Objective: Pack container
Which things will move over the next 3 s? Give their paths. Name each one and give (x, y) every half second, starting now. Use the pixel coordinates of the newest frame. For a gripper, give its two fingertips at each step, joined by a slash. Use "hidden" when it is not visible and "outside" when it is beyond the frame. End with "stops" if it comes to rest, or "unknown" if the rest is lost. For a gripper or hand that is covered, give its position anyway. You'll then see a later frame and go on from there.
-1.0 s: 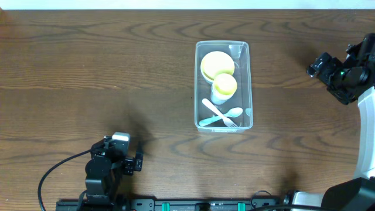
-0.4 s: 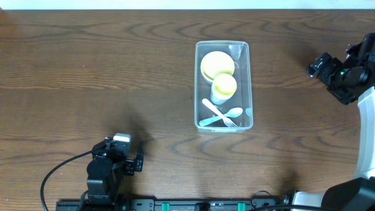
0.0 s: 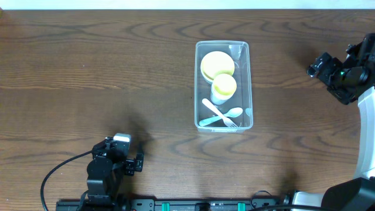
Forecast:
robot's right gripper: (308, 68)/(330, 88) (311, 67)/(334, 89) (309, 86)/(345, 91) (283, 116)/(314, 116) (266, 124)/(298, 117) stops

